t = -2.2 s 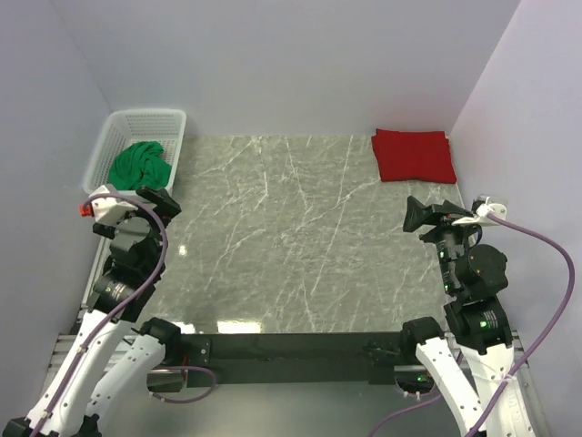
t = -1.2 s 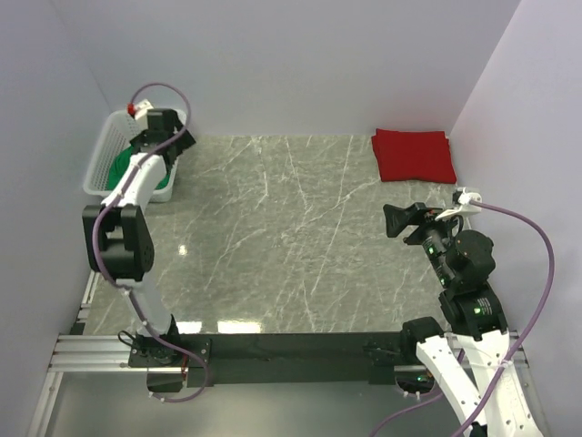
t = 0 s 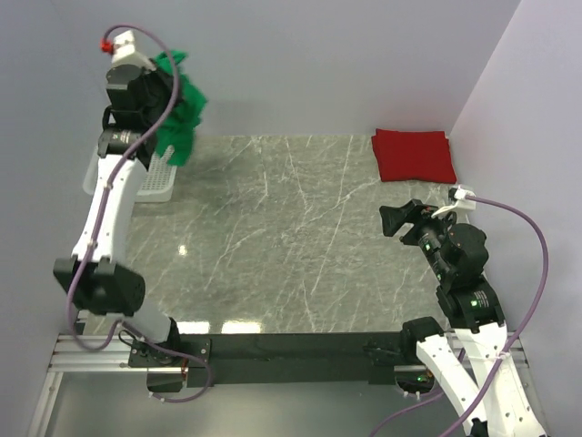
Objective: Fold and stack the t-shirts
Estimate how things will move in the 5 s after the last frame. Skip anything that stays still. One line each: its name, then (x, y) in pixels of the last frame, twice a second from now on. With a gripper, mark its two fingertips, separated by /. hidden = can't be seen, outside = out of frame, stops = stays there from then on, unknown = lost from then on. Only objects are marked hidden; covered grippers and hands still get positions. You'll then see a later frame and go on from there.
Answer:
green t-shirt: (176, 107) (244, 194) (286, 248) (286, 248) (284, 244) (281, 239) (280, 237) (280, 237) (280, 237) (280, 237) (274, 235)
robot's left gripper: (176, 82)/(179, 81) (252, 149)/(257, 148) (224, 223)/(247, 218) (233, 255)/(254, 249) (238, 244)/(245, 242) (249, 184)/(254, 183) (213, 196)/(237, 189) (215, 259)/(232, 253) (225, 266)/(241, 261) (236, 262)/(236, 262) (212, 253)/(212, 253)
robot's right gripper: (381, 206)/(407, 210) (373, 208)/(397, 210) (335, 242)/(354, 240) (301, 290)/(317, 281) (298, 299)/(299, 298) (271, 290)/(271, 290) (296, 263)/(309, 255) (351, 240)/(363, 241) (356, 236)/(367, 238) (350, 237)/(361, 240) (357, 233)/(357, 233)

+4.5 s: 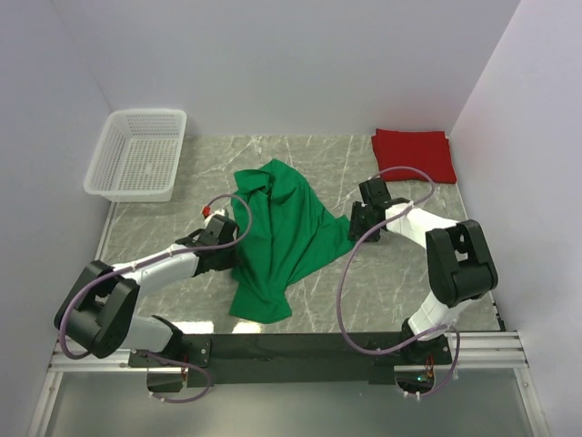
green t-shirt: (280, 237) (274, 235) (276, 233) (277, 233) (277, 233) (276, 225) (281, 181) (306, 139) (301, 205) (292, 251) (291, 258)
robot's left gripper: (236, 262)/(236, 262) (212, 253)/(212, 253) (199, 248)/(199, 248) (200, 248)/(200, 248) (200, 248)/(200, 248) (200, 247)/(200, 247) (179, 146)/(179, 146) (121, 69)/(121, 69) (72, 115)/(72, 115) (197, 185)/(197, 185) (212, 187)/(212, 187)
robot's right gripper: (350, 237)/(361, 240) (357, 233)/(357, 233) (373, 259)/(385, 264) (376, 262)/(386, 266) (372, 250)/(382, 253) (374, 250)/(374, 250) (419, 155)/(419, 155) (513, 107)/(513, 107) (545, 140)/(545, 140) (421, 161)/(421, 161) (396, 183)/(396, 183)

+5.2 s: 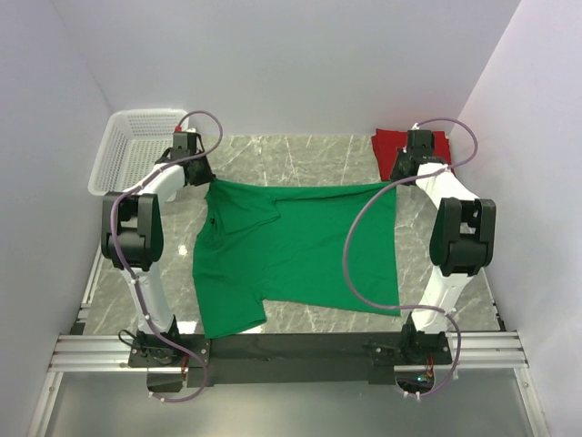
robot's left gripper: (210, 180)/(214, 179) (210, 193)/(223, 188) (208, 240)/(218, 235) (198, 254)/(201, 251) (205, 226)/(215, 218) (224, 229)/(229, 225) (226, 231)/(232, 228) (228, 217)/(228, 217) (222, 174)/(222, 174) (217, 164)/(217, 164) (214, 170)/(214, 170)
robot's right gripper: (395, 180)/(395, 180) (392, 179)/(392, 179) (392, 179)/(392, 179) (396, 179)/(396, 179) (397, 179)/(397, 179) (396, 179)/(396, 179) (396, 179)/(396, 179) (395, 176)/(395, 176) (393, 179)/(393, 179) (391, 186)/(391, 186) (394, 192)/(394, 192)

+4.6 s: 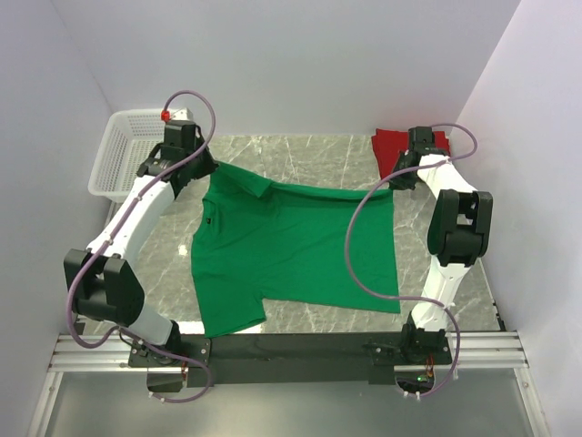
robot's left gripper: (215, 164)/(215, 164) (214, 173)/(214, 173) (212, 187)/(212, 187) (214, 213)/(214, 213) (196, 216)/(218, 204) (204, 204)/(224, 196) (207, 191)/(224, 185) (212, 196)/(217, 194) (213, 193)/(214, 192) (205, 192)/(224, 183) (216, 206)/(236, 201)
robot's right gripper: (391, 188)/(391, 188) (395, 194)/(395, 194) (393, 214)/(393, 214) (391, 225)/(391, 225) (391, 213)/(400, 219) (394, 208)/(402, 215) (389, 212)/(397, 219) (391, 215)/(392, 216) (405, 204)/(405, 204) (405, 200)/(413, 207) (394, 202)/(399, 207)

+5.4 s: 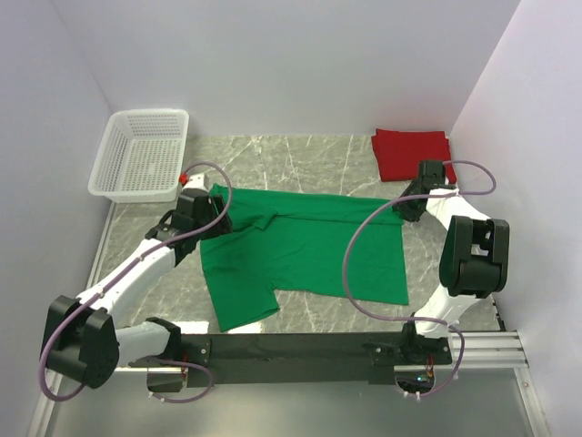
robot's left gripper: (211, 227)/(231, 222) (210, 228)/(229, 223) (210, 228)/(229, 223) (209, 227)/(229, 223) (210, 229)/(230, 225) (231, 229)/(248, 230) (255, 226)/(267, 229) (259, 224)/(268, 227) (261, 224)/(261, 224) (265, 222)/(269, 224) (223, 222)/(247, 220)
robot's right gripper: (395, 211)/(400, 216) (399, 220)/(404, 225) (402, 224)/(402, 224) (402, 228)/(402, 228) (402, 227)/(402, 227) (390, 211)/(402, 220) (381, 225)/(397, 236) (384, 229)/(400, 241) (382, 232)/(398, 244) (384, 232)/(399, 244) (376, 231)/(391, 241)

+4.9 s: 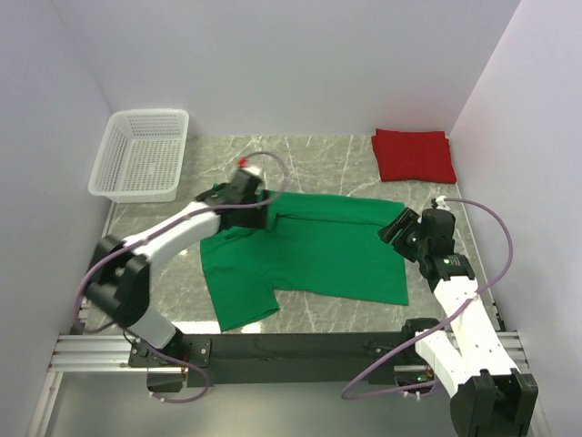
robot's left gripper: (237, 218)/(261, 221) (220, 237)/(240, 228) (223, 233)/(239, 225) (224, 235)/(239, 228) (227, 236)/(237, 231) (232, 231)/(232, 231) (229, 226)/(229, 226) (217, 238)/(233, 230) (218, 237)/(233, 230) (206, 233)/(223, 224) (216, 204)/(232, 196)
robot's right gripper: (380, 232)/(395, 242) (340, 230)/(350, 235) (278, 220)/(284, 222) (268, 224)/(274, 226) (266, 223)/(272, 226) (269, 227)/(269, 227) (268, 219)/(268, 219) (274, 223)/(280, 225) (276, 222)/(281, 224) (330, 219)/(339, 223) (382, 214)/(395, 223)

